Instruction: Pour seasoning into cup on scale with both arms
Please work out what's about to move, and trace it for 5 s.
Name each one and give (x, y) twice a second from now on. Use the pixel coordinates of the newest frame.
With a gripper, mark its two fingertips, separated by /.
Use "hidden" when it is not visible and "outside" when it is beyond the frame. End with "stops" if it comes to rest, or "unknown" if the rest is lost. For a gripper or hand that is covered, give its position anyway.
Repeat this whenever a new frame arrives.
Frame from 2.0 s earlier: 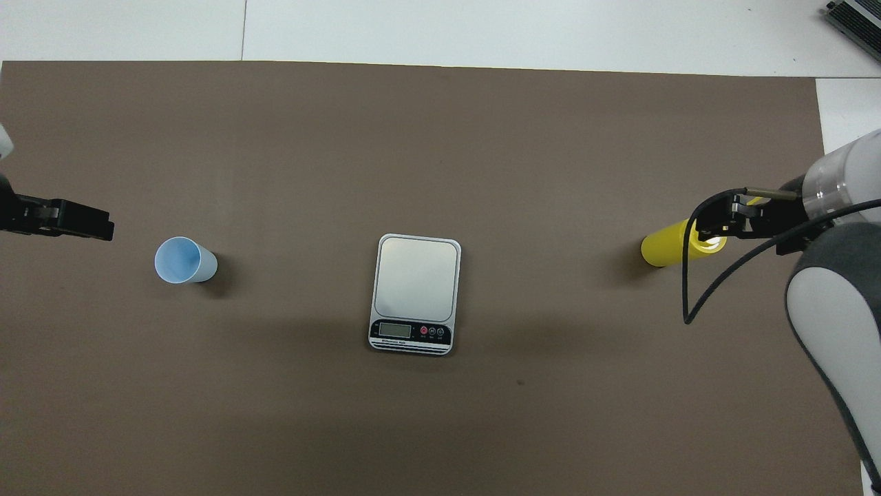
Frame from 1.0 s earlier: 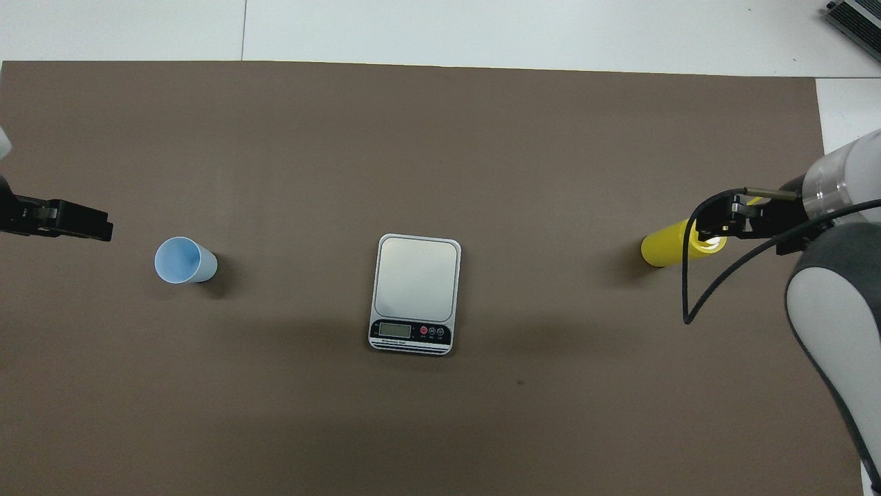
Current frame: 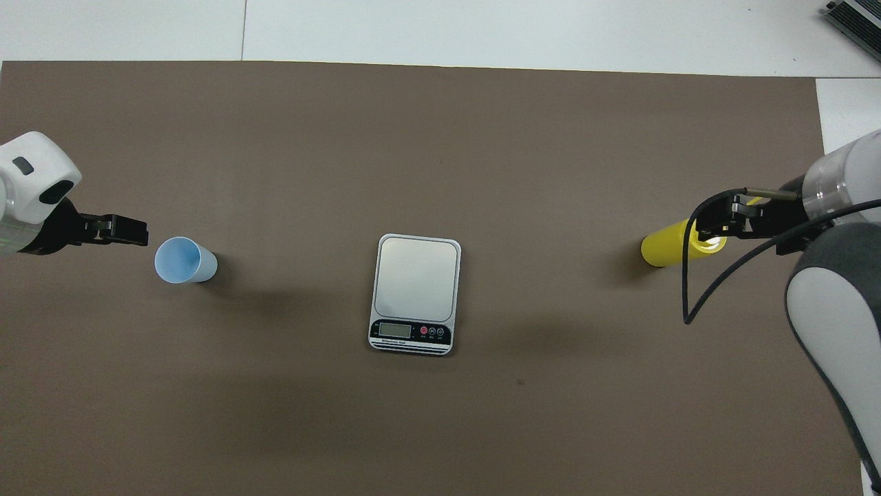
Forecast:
blue plastic cup: (186, 260) (186, 260) (186, 260) (181, 252) (169, 232) (215, 207) (355, 242) (394, 261) (410, 269) stops
robot's left gripper: (138, 236)/(75, 236) (165, 249)/(110, 254) (179, 261)/(128, 266) (173, 264)/(159, 265) (150, 239)/(148, 239) (189, 206)/(186, 206) (336, 247)/(333, 247) (386, 271)/(383, 271) (390, 270)/(387, 270) (403, 268)/(381, 272) (368, 232)/(311, 241)

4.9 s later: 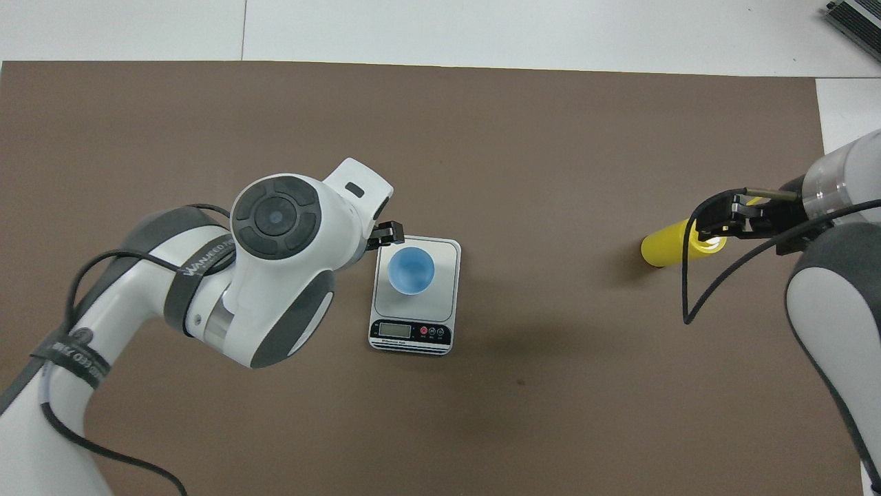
robot's left gripper: (386, 237)/(331, 248) (285, 219)/(221, 223) (164, 223)/(92, 216) (128, 226)/(53, 222) (118, 220)/(41, 216) stops
robot's right gripper: (777, 245)/(704, 233) (777, 245)/(704, 233) (777, 245)/(704, 233) (777, 245)/(704, 233) (777, 245)/(704, 233) (777, 246)/(704, 234) (770, 237)/(699, 224) (800, 225)/(737, 196) (847, 224)/(802, 177) (837, 230)/(811, 178) (771, 224)/(754, 174)

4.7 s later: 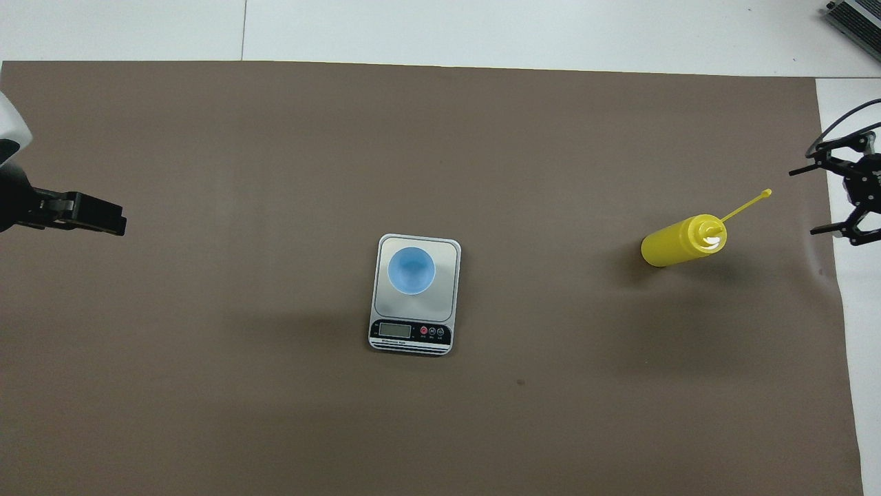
yellow squeeze bottle: (683, 241) (683, 241) (683, 241) (683, 241) (680, 240) (658, 223) (610, 191) (549, 178) (520, 157) (487, 161) (455, 174)
robot's right gripper: (813, 227)/(793, 174) (756, 237)/(738, 189) (722, 253)/(711, 203) (701, 257)/(693, 207) (683, 262)/(679, 212) (648, 250)/(644, 216) (598, 217)/(598, 185) (551, 196)/(548, 164) (516, 178)/(501, 150) (485, 176)/(462, 154) (460, 182)/(432, 168)

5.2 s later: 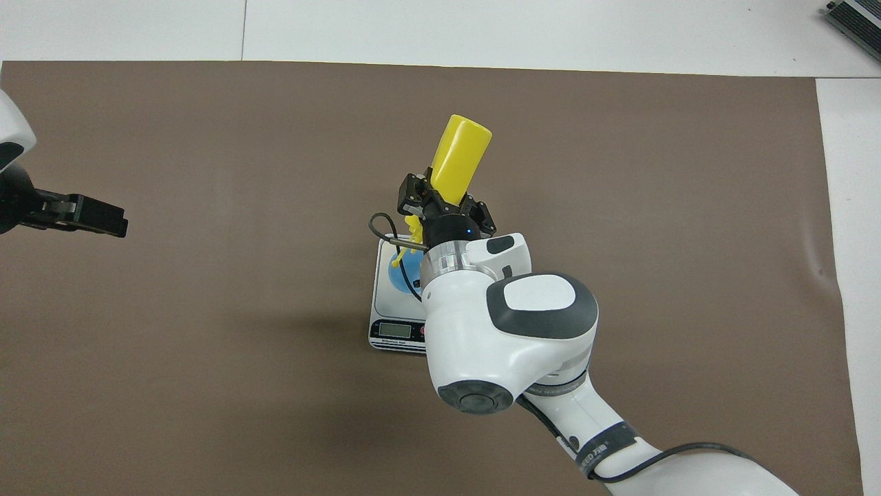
yellow squeeze bottle: (450, 175) (444, 177) (441, 177) (442, 175) (446, 161) (473, 152) (494, 152) (505, 151) (494, 139) (477, 121) (455, 113)
robot's right gripper: (454, 181)/(424, 170) (447, 180)/(416, 175) (446, 178)/(414, 175) (444, 179)/(414, 173) (447, 162)/(418, 152) (469, 161)/(446, 147) (497, 162)/(477, 147) (496, 162)/(480, 143) (482, 148)/(477, 121) (464, 125)/(473, 90) (450, 112)/(469, 74)

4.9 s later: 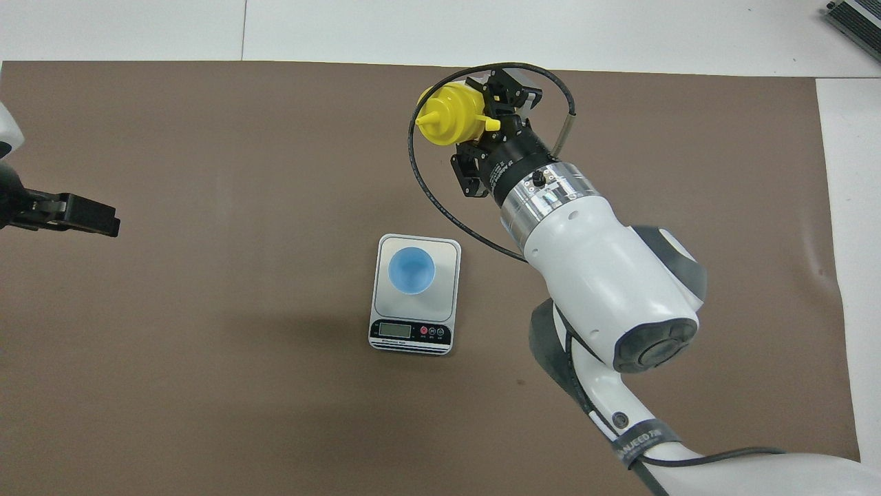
yellow squeeze bottle: (456, 113) (452, 113) (457, 120) (483, 156) (541, 206) (625, 248) (674, 278) (673, 265) (670, 254) (667, 249) (665, 248)
robot's right gripper: (454, 114)/(471, 77) (443, 118)/(464, 81) (454, 140)/(477, 106) (484, 180)/(496, 143) (547, 229)/(540, 195) (633, 260)/(609, 236) (679, 288)/(654, 266) (664, 282)/(651, 253) (652, 272)/(646, 244) (669, 276)/(659, 225) (706, 266)/(696, 209)

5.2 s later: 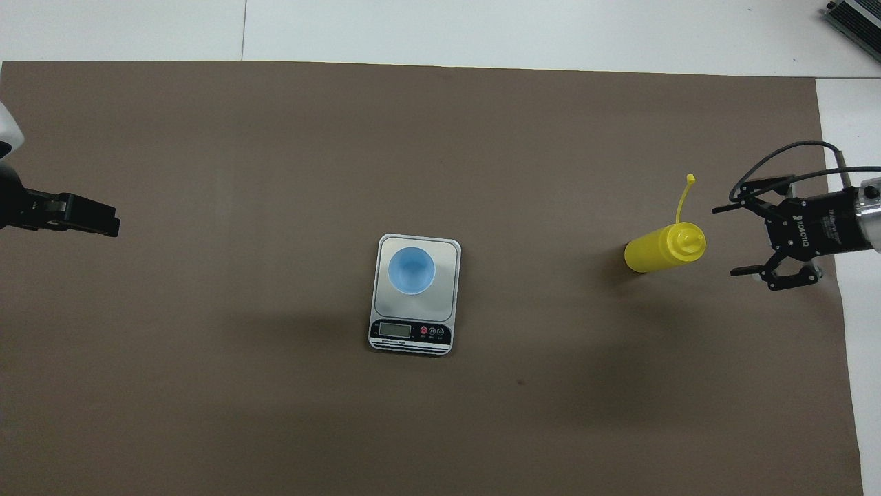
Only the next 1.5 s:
robot's right gripper: (730, 269)/(714, 212) (772, 262)/(729, 219) (722, 248)/(657, 227) (743, 217)/(673, 203)

